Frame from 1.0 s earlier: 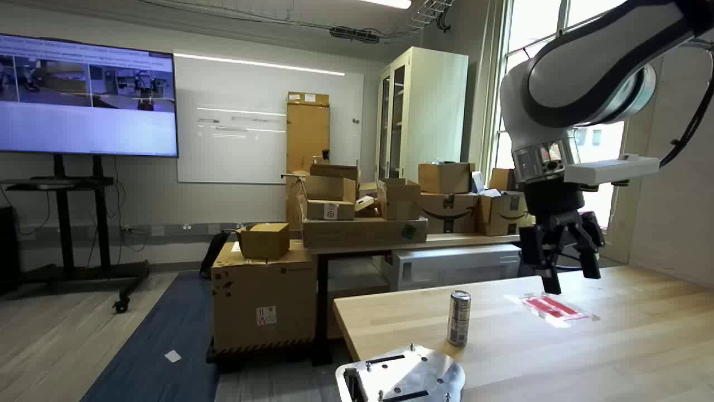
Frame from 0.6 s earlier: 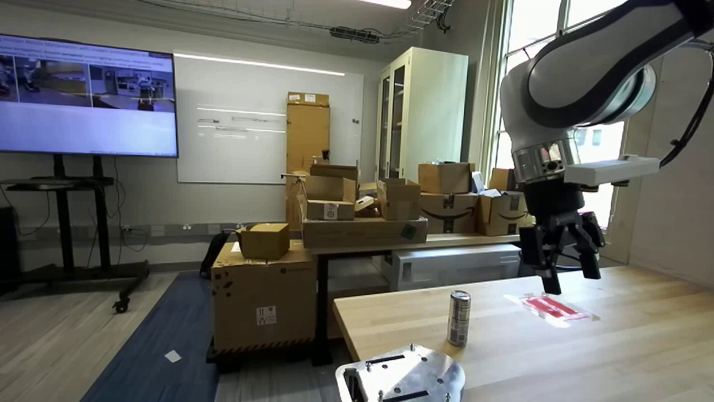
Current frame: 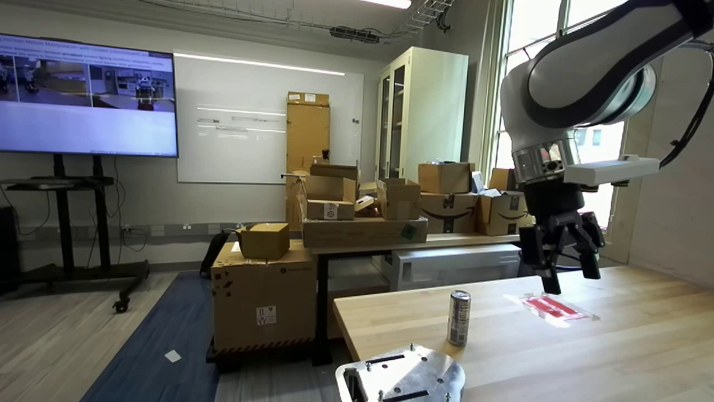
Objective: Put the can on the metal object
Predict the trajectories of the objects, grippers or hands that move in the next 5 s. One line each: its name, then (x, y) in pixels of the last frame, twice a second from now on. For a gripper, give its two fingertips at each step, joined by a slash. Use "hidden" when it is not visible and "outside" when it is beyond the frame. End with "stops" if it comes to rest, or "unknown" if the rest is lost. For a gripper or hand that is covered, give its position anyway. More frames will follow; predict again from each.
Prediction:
gripper: (588, 277)/(555, 291) (554, 272)/(522, 284) (520, 283)/(490, 292) (499, 278)/(471, 287) (482, 283)/(456, 292) (473, 286)/(449, 295) (471, 289)/(447, 298) (473, 293)/(449, 302) (474, 299)/(451, 308) (470, 304)/(456, 310) (472, 298)/(457, 304)

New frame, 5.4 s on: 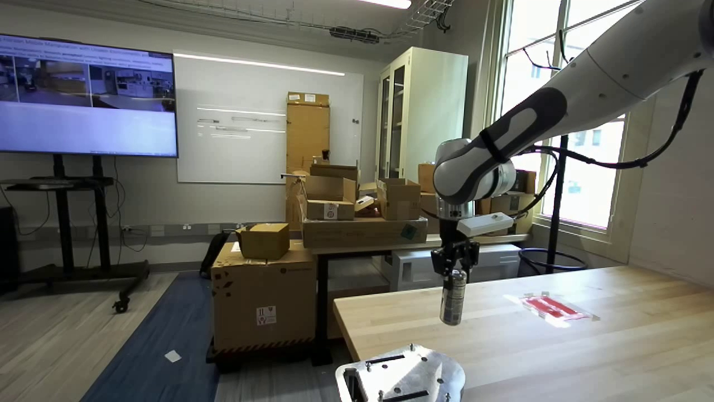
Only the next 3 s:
silver drink can: (453, 297) (430, 329) (414, 349) (409, 351) stops
gripper: (464, 283)/(449, 289) (437, 310)/(423, 319) (422, 328)/(408, 340) (419, 330)/(405, 341) (416, 329)/(402, 340) (423, 317)/(400, 333) (434, 288)/(409, 303)

